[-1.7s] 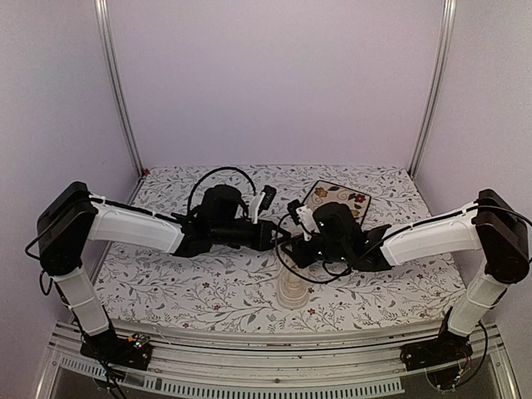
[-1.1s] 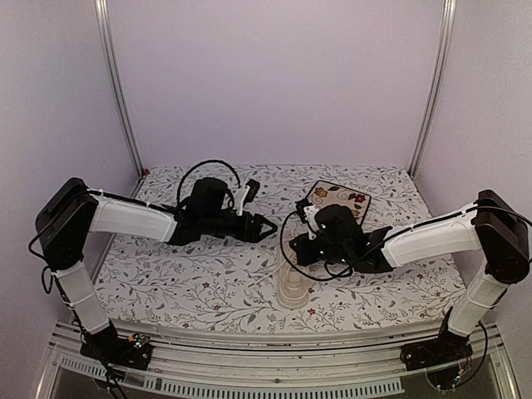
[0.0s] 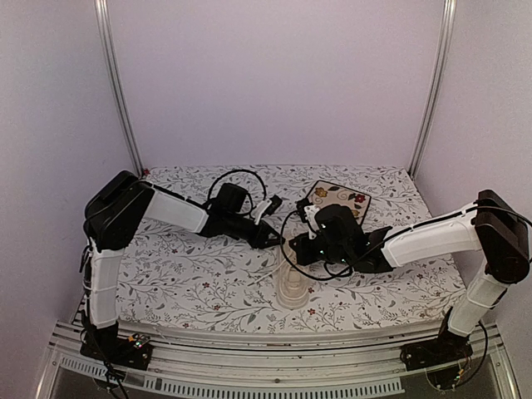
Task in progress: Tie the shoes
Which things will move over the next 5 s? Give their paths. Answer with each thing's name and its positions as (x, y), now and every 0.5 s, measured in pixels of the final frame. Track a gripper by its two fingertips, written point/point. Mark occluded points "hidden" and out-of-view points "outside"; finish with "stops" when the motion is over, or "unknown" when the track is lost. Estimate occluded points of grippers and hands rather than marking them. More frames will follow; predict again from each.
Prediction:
robot's left gripper: (281, 240)/(283, 242) (272, 245)/(272, 245) (282, 270)/(282, 270) (297, 279)/(305, 277) (276, 270)/(291, 270) (279, 231)/(292, 230) (291, 229)/(298, 228) (292, 234)/(292, 234) (289, 238)/(290, 238) (289, 237)/(290, 236) (286, 240)/(287, 240)
robot's right gripper: (291, 243)/(292, 243) (292, 243)/(293, 243) (290, 243)/(291, 242) (290, 243)/(291, 243) (290, 241)/(291, 241) (289, 243)/(291, 243) (288, 244)/(289, 244) (281, 246)/(299, 240) (293, 269)/(306, 267) (297, 276)/(302, 276) (315, 260)/(316, 260)

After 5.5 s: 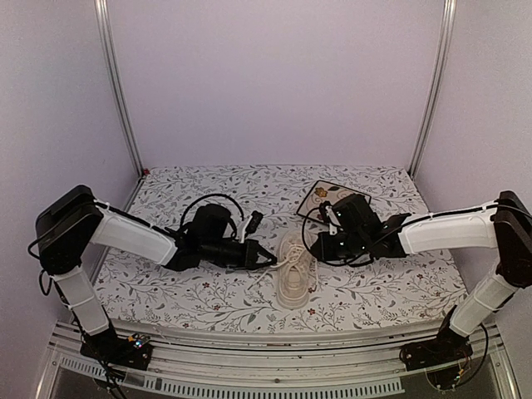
robot's left gripper: (275, 261)/(275, 261) (260, 253)/(275, 252) (279, 246)/(287, 246) (283, 251)/(287, 251) (285, 257)/(288, 257) (290, 257)/(291, 257) (292, 247)/(293, 247) (292, 248)/(292, 248) (289, 252)/(289, 252) (280, 243)/(287, 242) (273, 247)/(281, 246)
robot's right gripper: (312, 250)/(313, 250) (306, 249)/(307, 249) (306, 249)/(307, 249) (305, 251)/(306, 251) (305, 251)/(305, 251) (305, 251)/(305, 251) (300, 251)/(301, 251) (295, 254)/(296, 254) (288, 254)/(289, 254) stops

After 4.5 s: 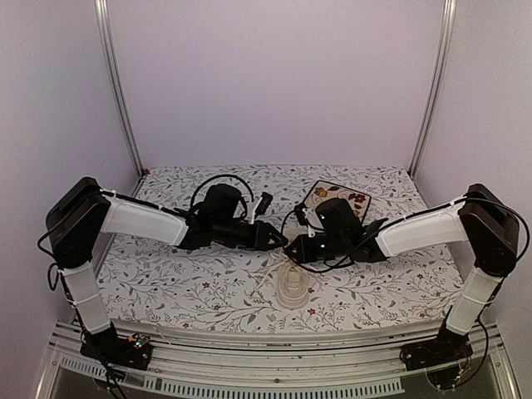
robot's left gripper: (279, 242)/(286, 242) (273, 248)/(281, 247) (271, 252)/(279, 250) (272, 249)/(280, 247) (275, 248)/(281, 246) (271, 254)/(278, 252) (277, 252)/(284, 250) (280, 255)/(285, 253) (286, 253)/(286, 253) (283, 253)/(283, 253) (283, 249)/(284, 249)

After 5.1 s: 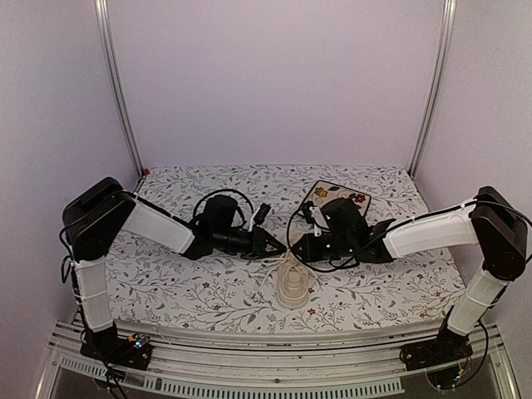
robot's right gripper: (292, 250)/(293, 250) (292, 250)/(293, 250) (292, 250)/(293, 250) (292, 251)/(293, 251) (292, 251)/(293, 251) (292, 252)/(293, 252) (292, 252)/(293, 252) (292, 252)/(293, 252) (292, 252)/(293, 252) (292, 252)/(294, 252) (292, 245)/(305, 244)

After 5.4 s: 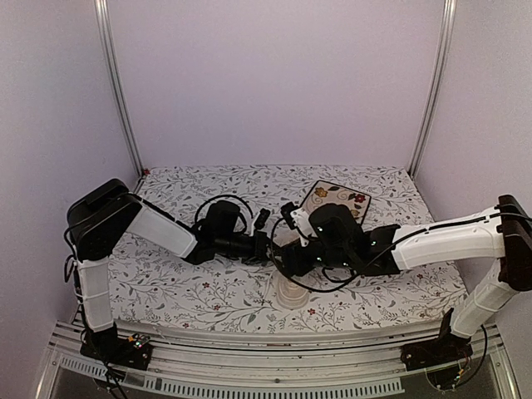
white shoelace: (286, 266) (286, 268) (287, 267) (290, 263) (292, 259) (293, 256) (294, 256) stops
robot's left gripper: (284, 254)/(285, 254) (284, 254)/(285, 254) (284, 254)/(284, 254) (284, 254)/(284, 253) (273, 249)/(274, 249) (267, 254)/(268, 254) (270, 249)/(270, 249) (263, 251)/(273, 247) (262, 252)/(272, 247) (262, 251)/(272, 247) (270, 249)/(279, 245)
robot's right gripper: (271, 257)/(290, 247) (264, 261)/(278, 251) (277, 253)/(278, 253) (303, 245)/(303, 245) (309, 247)/(310, 247) (315, 245)/(316, 245) (310, 240)/(313, 240) (316, 241)/(334, 241) (298, 258)/(310, 258) (305, 259)/(306, 259) (320, 276)/(329, 277)

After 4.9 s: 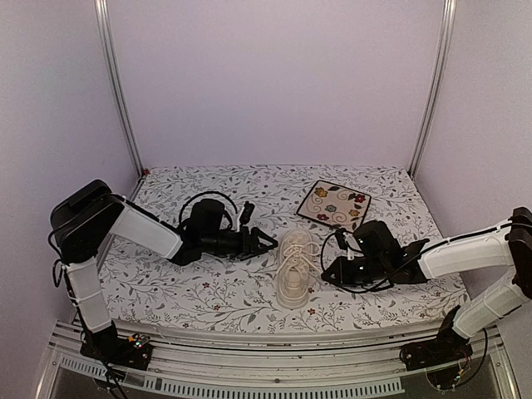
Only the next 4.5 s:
robot's left gripper: (268, 249)/(277, 245) (281, 246)/(288, 243) (284, 248)/(290, 247) (285, 249)/(290, 248) (287, 252)/(292, 251) (287, 255)/(292, 253) (288, 252)/(289, 252) (280, 243)/(280, 243) (280, 247)/(286, 245) (272, 252)/(281, 248)
robot's right gripper: (322, 277)/(326, 277) (326, 251)/(339, 256) (314, 247)/(324, 251) (313, 249)/(317, 250) stops

